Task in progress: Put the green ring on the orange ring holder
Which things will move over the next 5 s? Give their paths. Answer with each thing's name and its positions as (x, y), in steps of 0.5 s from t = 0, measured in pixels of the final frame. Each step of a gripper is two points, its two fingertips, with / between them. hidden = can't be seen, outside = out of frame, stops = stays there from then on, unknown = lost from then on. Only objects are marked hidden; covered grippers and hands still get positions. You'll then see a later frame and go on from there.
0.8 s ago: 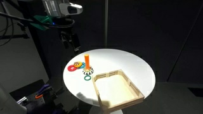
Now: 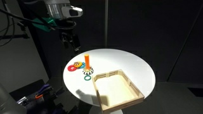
gripper: (76, 55)/(67, 50) (80, 56)/(71, 52) (83, 66)/(75, 62) (84, 68)/(76, 63) (85, 70)/(77, 66) (86, 74)/(79, 69) (87, 77)/(79, 72) (88, 80)/(80, 75) (89, 81)/(82, 77) (91, 81)/(84, 77) (93, 79)/(86, 75)

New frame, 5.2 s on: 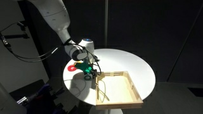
green ring: (88, 78) (88, 78) (88, 78) (88, 78) (88, 77) (90, 72) (92, 65) (92, 57) (91, 54) (90, 53) (89, 55)
gripper: (93, 78)/(86, 75) (93, 78)/(85, 75) (92, 78)/(84, 75) (92, 79)/(84, 76) (92, 79)/(86, 77) (93, 75)/(88, 73) (96, 66)/(90, 64) (97, 58)/(91, 56) (95, 55)/(90, 53) (93, 54)/(88, 52) (93, 54)/(87, 52)

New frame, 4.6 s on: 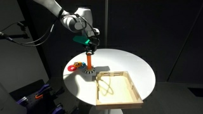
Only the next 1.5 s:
green ring: (89, 53) (90, 55) (90, 57) (90, 58)

